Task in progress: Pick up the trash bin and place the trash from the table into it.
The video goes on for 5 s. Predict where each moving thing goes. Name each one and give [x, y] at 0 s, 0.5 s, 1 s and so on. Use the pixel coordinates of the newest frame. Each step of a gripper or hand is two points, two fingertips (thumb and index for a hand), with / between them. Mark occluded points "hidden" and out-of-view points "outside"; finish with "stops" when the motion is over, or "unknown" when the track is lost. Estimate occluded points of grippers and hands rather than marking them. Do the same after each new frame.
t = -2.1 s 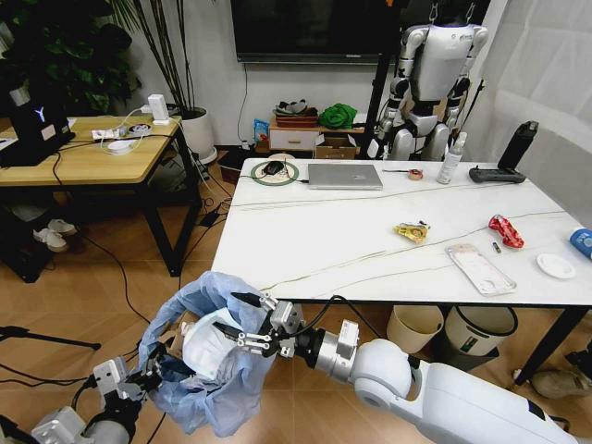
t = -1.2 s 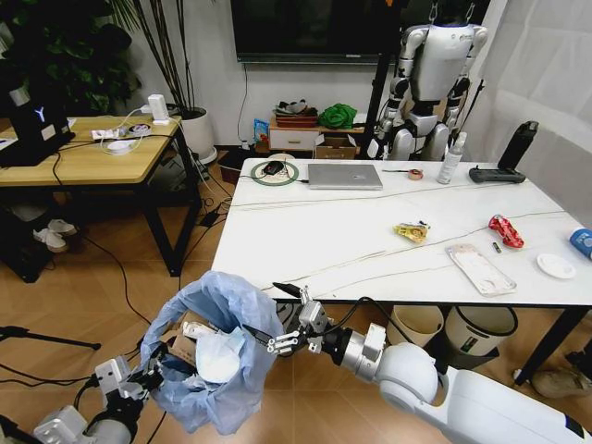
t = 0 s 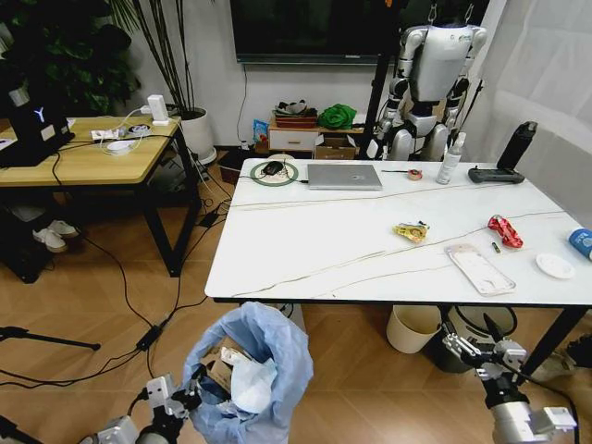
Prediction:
trash bin with blue liner: [248, 376] [259, 380] [259, 380] [262, 381] stops
white face mask: [253, 385] [264, 389] [264, 389] [266, 393] [267, 393] [267, 393] [268, 394] stops
flat clear plastic package: [480, 269] [479, 269] [472, 270] [464, 270] [457, 270] [448, 270] [436, 270] [419, 270] [401, 270] [382, 270] [366, 270]
yellow snack wrapper: [412, 232] [410, 232] [403, 232] [397, 232] [390, 232] [382, 232] [371, 232] [356, 232] [339, 232] [321, 232] [306, 232]
small black battery: [425, 225] [423, 225] [416, 225] [411, 225] [404, 225] [397, 225] [386, 225] [373, 225] [357, 225] [340, 225] [327, 225]
small black battery: [497, 248] [495, 248] [488, 248] [481, 248] [475, 248] [466, 248] [454, 248] [439, 248] [423, 248] [405, 248] [390, 248]
blue paper cup: [589, 246] [588, 246] [583, 246] [577, 247] [572, 247] [565, 247] [554, 247] [538, 247] [522, 247] [503, 247] [488, 247]
robot's left gripper: [201, 368]/[201, 368] [211, 373]/[212, 373] [211, 372]/[211, 372] [214, 374]/[214, 374] [214, 374]/[215, 374] [215, 374]/[215, 374] [216, 375]/[216, 375] stops
robot's right gripper: [482, 317]/[446, 315] [475, 332]/[440, 328] [473, 329]/[438, 325] [476, 327]/[442, 323] [478, 327]/[443, 322] [478, 326]/[444, 321] [478, 327]/[445, 322] [479, 328]/[445, 323] [479, 328]/[445, 323] [480, 327]/[446, 322] [470, 319]/[437, 318]

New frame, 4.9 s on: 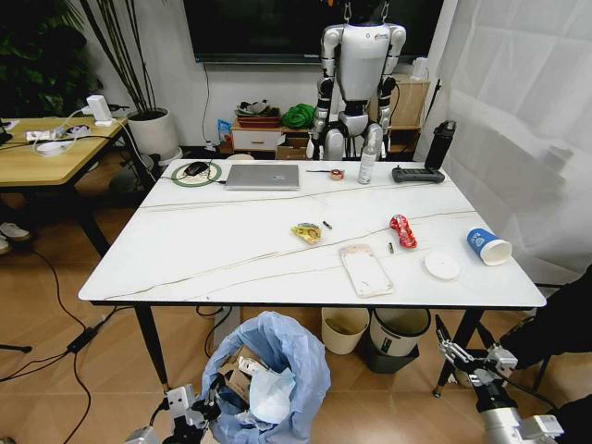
trash bin with blue liner: [265, 383] [258, 389] [249, 388] [246, 385] [243, 383] [242, 382] [242, 380] [242, 379] [244, 381] [249, 384] [250, 383]
white face mask: [271, 396] [264, 403] [256, 403] [254, 401] [252, 399] [251, 397] [250, 394] [250, 392] [253, 395] [258, 398] [258, 399]
flat clear plastic package: [366, 270] [366, 270] [366, 270] [366, 270] [365, 269] [364, 267] [323, 277] [281, 286] [237, 329] [213, 359] [224, 377]
human hand on the left: outside outside [504, 351]/[500, 361] outside outside outside outside [549, 397]/[559, 410] outside outside outside
robot's left gripper: [218, 377]/[218, 377] [210, 385]/[210, 385] [200, 388]/[200, 388] [197, 386]/[197, 386] [194, 385]/[195, 385] [194, 383]/[194, 383] [195, 383]/[195, 383] [194, 380]/[194, 380] [191, 377]/[191, 377] [202, 384]/[202, 384] [203, 382]/[203, 382]
robot's right gripper: [474, 322]/[440, 320] [427, 290]/[396, 302] [401, 258]/[369, 273] [372, 268]/[345, 286] [384, 273]/[368, 284] [375, 281]/[374, 282] [367, 259]/[367, 259] [324, 278]/[323, 278] [261, 374]/[261, 374] [256, 359]/[256, 360] [261, 359]/[258, 372]

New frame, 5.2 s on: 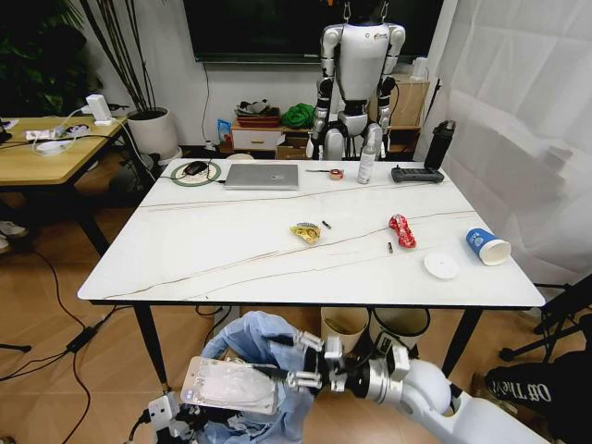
trash bin with blue liner: [250, 383] [235, 396] [229, 388] [227, 387] [226, 386] [227, 386] [227, 383] [223, 381] [226, 380] [230, 381] [231, 381]
white face mask: [257, 399] [243, 412] [237, 403] [235, 400] [234, 399] [235, 399] [235, 396] [232, 394] [234, 393] [238, 393] [239, 394]
flat clear plastic package: [229, 386] [217, 400] [212, 389] [210, 387] [209, 386] [210, 386] [211, 384] [209, 381] [212, 380] [216, 381] [218, 381]
yellow snack wrapper: [306, 232] [306, 232] [306, 232] [306, 232] [306, 230] [307, 226] [286, 235] [219, 325] [222, 352] [236, 359] [239, 359]
robot's left gripper: [202, 384]/[203, 384] [185, 400]/[185, 399] [178, 391]/[179, 391] [176, 389]/[176, 389] [176, 388]/[176, 388] [176, 388]/[176, 388] [178, 386]/[178, 386] [175, 383]/[175, 383] [176, 381]/[177, 381] stops
robot's right gripper: [268, 339]/[261, 365] [323, 252]/[298, 271] [339, 238]/[311, 244] [326, 231]/[301, 234] [324, 234]/[308, 237] [317, 233]/[314, 234] [301, 221]/[301, 221] [231, 320]/[231, 320] [230, 343]/[226, 350] [272, 264]/[253, 280] [332, 213]/[307, 219]

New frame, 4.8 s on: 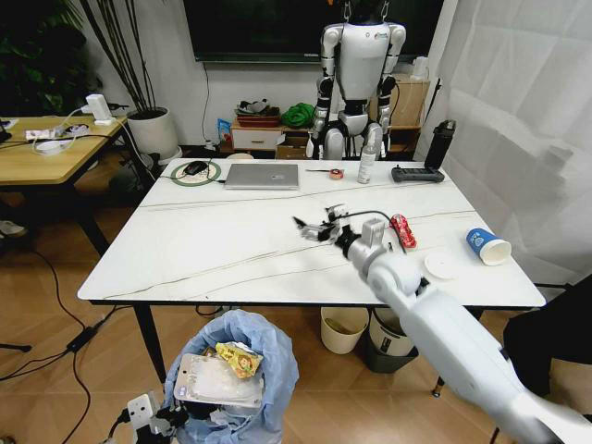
flat clear plastic package: [218, 381] [217, 380] [216, 379] [216, 378] [216, 377] [216, 374] [216, 371] [223, 371] [230, 373] stops
yellow snack wrapper: [240, 360] [239, 359] [236, 358] [237, 358] [237, 357] [236, 354] [236, 350] [249, 351] [255, 352] stops
small black battery: [327, 225] [327, 225] [327, 225] [327, 225] [324, 225] [285, 266] [247, 307] hidden hidden hidden hidden
robot's left gripper: [182, 383]/[182, 383] [180, 382]/[180, 382] [177, 382]/[177, 382] [178, 381]/[178, 381] [177, 380]/[178, 380] [176, 378]/[176, 378] [174, 373]/[174, 373] [179, 372]/[180, 372] [187, 371]/[187, 371] stops
robot's right gripper: [325, 211]/[298, 219] [333, 221]/[309, 227] [336, 225]/[317, 228] [332, 226]/[326, 227] [328, 229]/[328, 229] [276, 220]/[276, 220] [227, 334]/[227, 334] [252, 300]/[241, 314] [395, 234]/[366, 237] [410, 243]/[382, 241] [401, 250]/[374, 248]

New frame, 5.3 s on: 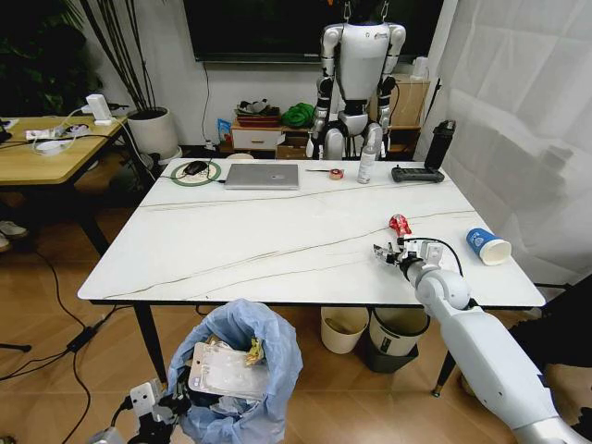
trash bin with blue liner: [235, 373] [234, 373] [233, 372] [232, 370] [230, 368] [230, 368] [240, 374] [246, 378] [252, 380] stops
flat clear plastic package: [228, 372] [228, 372] [228, 370] [226, 368] [225, 366] [228, 363] [239, 370] [246, 374] [251, 377] stops
yellow snack wrapper: [254, 352] [254, 352] [253, 350] [251, 348] [250, 345] [250, 340] [259, 347] [266, 351] [271, 354] stops
small black battery: [390, 248] [388, 248] [346, 262] [279, 285] [226, 303] hidden hidden hidden hidden hidden hidden
blue paper cup: [488, 247] [488, 247] [488, 247] [488, 247] [488, 247] [488, 247] [488, 247] [488, 247] [488, 247] [470, 247] [451, 247]
robot's left gripper: [185, 370]/[186, 370] [185, 370]/[185, 370] [185, 369]/[185, 369] [183, 369]/[184, 369] [181, 365]/[181, 365] [181, 365]/[181, 365] [190, 371]/[190, 371] [200, 374]/[200, 374] stops
robot's right gripper: [400, 250]/[375, 248] [390, 251]/[381, 250] [387, 256]/[386, 256] [308, 242]/[308, 242] [231, 316]/[231, 316] [255, 301]/[242, 313] [382, 269]/[356, 284] [419, 298]/[390, 304] [415, 307]/[387, 313] stops

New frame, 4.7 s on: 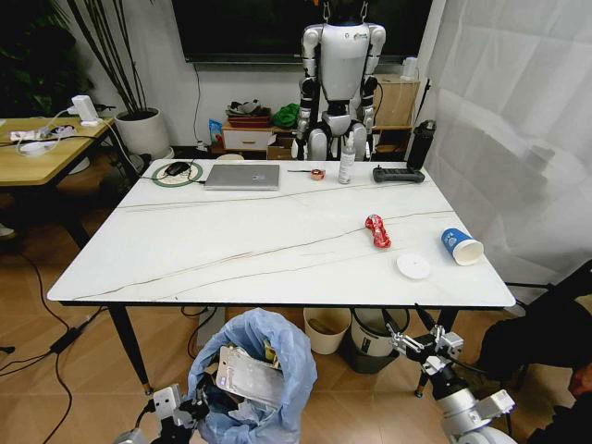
trash bin with blue liner: [252, 380] [252, 380] [252, 380] [253, 381] [250, 381] [242, 378] [241, 377] [242, 377] [243, 377] [242, 377] [238, 377]
flat clear plastic package: [251, 377] [251, 377] [251, 378] [253, 379] [249, 379] [242, 376] [241, 376] [242, 375] [243, 375] [242, 375] [238, 372]
yellow snack wrapper: [271, 354] [271, 354] [271, 354] [273, 356] [269, 356] [261, 352] [260, 350] [260, 350] [261, 350] [260, 349] [257, 347]
blue paper cup: [462, 247] [443, 247] [424, 247] [403, 247] [395, 246] [397, 246] [397, 246] [396, 245] [386, 236] [340, 244] [259, 296]
human hand on the left: [573, 379]/[572, 394] [555, 380]/[553, 395] [537, 380]/[535, 396] [518, 381]/[518, 396] [511, 380]/[515, 396] [519, 375]/[524, 393] [519, 376]/[524, 394] [518, 376]/[523, 394] [523, 372]/[527, 390] [525, 369]/[529, 385] [514, 377]/[514, 392]
robot's left gripper: [204, 376]/[204, 376] [204, 376]/[204, 376] [205, 377]/[205, 376] [206, 377]/[206, 377] [202, 378]/[202, 378] [193, 378]/[193, 378] [192, 378]/[192, 378] [192, 377]/[193, 377] [193, 377]/[194, 377] [194, 376]/[194, 376] [190, 374]/[190, 374]
robot's right gripper: [414, 307]/[387, 312] [415, 306]/[388, 311] [414, 306]/[386, 311] [414, 305]/[387, 311] [410, 267]/[382, 265] [400, 249]/[372, 247] [397, 252]/[373, 250] [388, 250]/[378, 249] [385, 251]/[385, 251] [336, 251]/[336, 251] [244, 317]/[244, 317]

